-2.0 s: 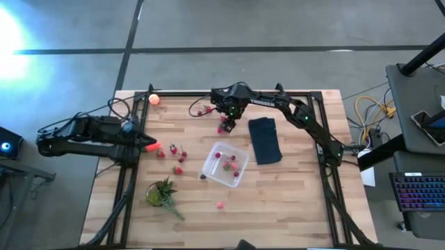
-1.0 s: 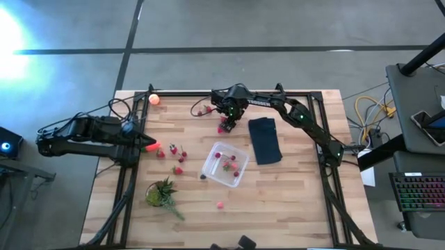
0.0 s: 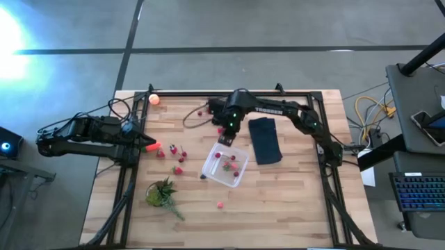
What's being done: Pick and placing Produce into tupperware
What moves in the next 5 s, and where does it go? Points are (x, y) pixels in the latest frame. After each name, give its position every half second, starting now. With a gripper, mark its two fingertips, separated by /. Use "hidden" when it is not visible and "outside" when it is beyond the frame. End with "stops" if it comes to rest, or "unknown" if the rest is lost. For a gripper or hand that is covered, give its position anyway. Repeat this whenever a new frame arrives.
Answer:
red raspberry: hidden hidden hidden (227, 158) (227, 158) (223, 160) (221, 166) (222, 167) (220, 167) (219, 167) (218, 170)
robot's right gripper: (229, 139)/(230, 138) (230, 158)/(230, 154) (221, 177)/(223, 167) (218, 199)/(217, 187) (220, 210)/(220, 199) (220, 210)/(221, 200) (219, 207)/(220, 200) (220, 208)/(221, 202) (221, 207)/(222, 200) (221, 207)/(222, 200) (217, 204)/(218, 200)

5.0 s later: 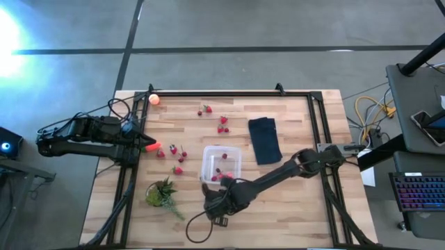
robot's left gripper: (156, 142)/(156, 142) (156, 142)/(156, 142) (156, 142)/(156, 142) (158, 140)/(158, 140) (164, 135)/(164, 135) (179, 155)/(179, 155) (193, 165)/(193, 165) (199, 180)/(199, 180) (196, 186)/(196, 186) (195, 182)/(195, 182) (195, 173)/(193, 181)
robot's right gripper: (217, 204)/(218, 200) (218, 171)/(220, 167) (213, 164)/(219, 154) (216, 171)/(221, 159) (229, 185)/(239, 177) (243, 153)/(254, 147) (263, 134)/(273, 125) (270, 140)/(279, 130) (273, 134)/(282, 124) (274, 128)/(284, 119) (272, 131)/(281, 123)

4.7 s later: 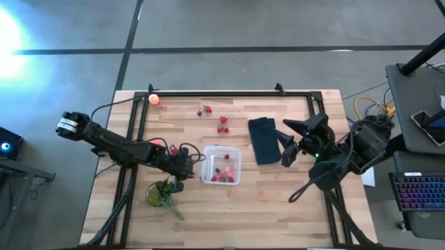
blackberry: (200, 178) (200, 178) (200, 178) (200, 178) (199, 178) hidden hidden hidden (214, 157) stops
robot's left gripper: (195, 177)/(195, 179) (197, 173)/(196, 182) (204, 175)/(204, 182) (205, 176)/(205, 184) (206, 175)/(207, 181) (195, 168)/(195, 171) (210, 165)/(210, 169) (200, 157)/(199, 168) (177, 161)/(175, 169) (178, 163)/(177, 171) (180, 164)/(178, 174)
robot's right gripper: (273, 129)/(283, 120) (271, 132)/(281, 124) (271, 134)/(280, 126) (271, 134)/(280, 126) (271, 134)/(280, 126) (271, 134)/(280, 126) (271, 133)/(280, 125) (269, 137)/(279, 129) (268, 137)/(278, 129) (266, 143)/(276, 135) (266, 144)/(276, 137)

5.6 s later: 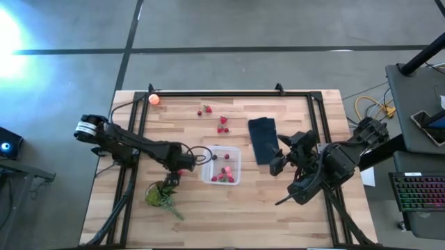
red strawberry: (180, 171) (181, 171) hidden hidden hidden hidden (222, 163) stops
robot's left gripper: (180, 165)/(179, 176) (182, 166)/(181, 175) (182, 165)/(182, 170) (188, 149)/(187, 156) (216, 158)/(214, 164) (213, 154)/(210, 167) (168, 135)/(170, 147) (154, 147)/(156, 158) (154, 142)/(159, 152) (152, 136)/(155, 147) (160, 133)/(164, 143)
robot's right gripper: (267, 142)/(277, 135) (267, 143)/(277, 135) (267, 143)/(277, 137) (270, 141)/(280, 134) (271, 142)/(281, 135) (271, 143)/(281, 136) (271, 143)/(281, 135) (271, 142)/(280, 135) (271, 144)/(281, 137) (292, 119)/(300, 114) (306, 109)/(313, 104)

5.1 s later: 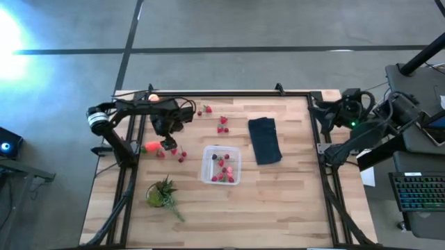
orange toy carrot: (151, 147) (150, 147) (149, 148) (149, 148) (156, 142) (182, 135) (217, 145) (218, 153) (218, 162) stops
robot's left gripper: (161, 134)/(165, 144) (156, 142)/(160, 151) (152, 145)/(156, 154) (153, 143)/(156, 152) (158, 140)/(159, 146) (192, 129)/(193, 135) (221, 146)/(222, 153) (222, 156)/(224, 165) (189, 117)/(197, 124) (159, 99)/(168, 104) (155, 97)/(164, 101)

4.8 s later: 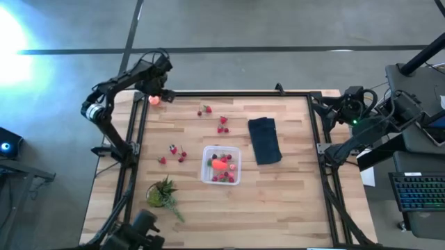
toy peach: (154, 99) (154, 99) (154, 99) (156, 100) (157, 99) (158, 99) (157, 98) (163, 101) (190, 113) (209, 148) (216, 157)
robot's left gripper: (156, 94)/(165, 99) (155, 97)/(164, 101) (151, 92)/(159, 98) (153, 96)/(161, 102) (155, 96)/(162, 101) (157, 94)/(164, 100) (156, 95)/(163, 100) (159, 92)/(167, 98) (189, 105)/(193, 112) (210, 144)/(210, 154) (216, 157)/(217, 169)

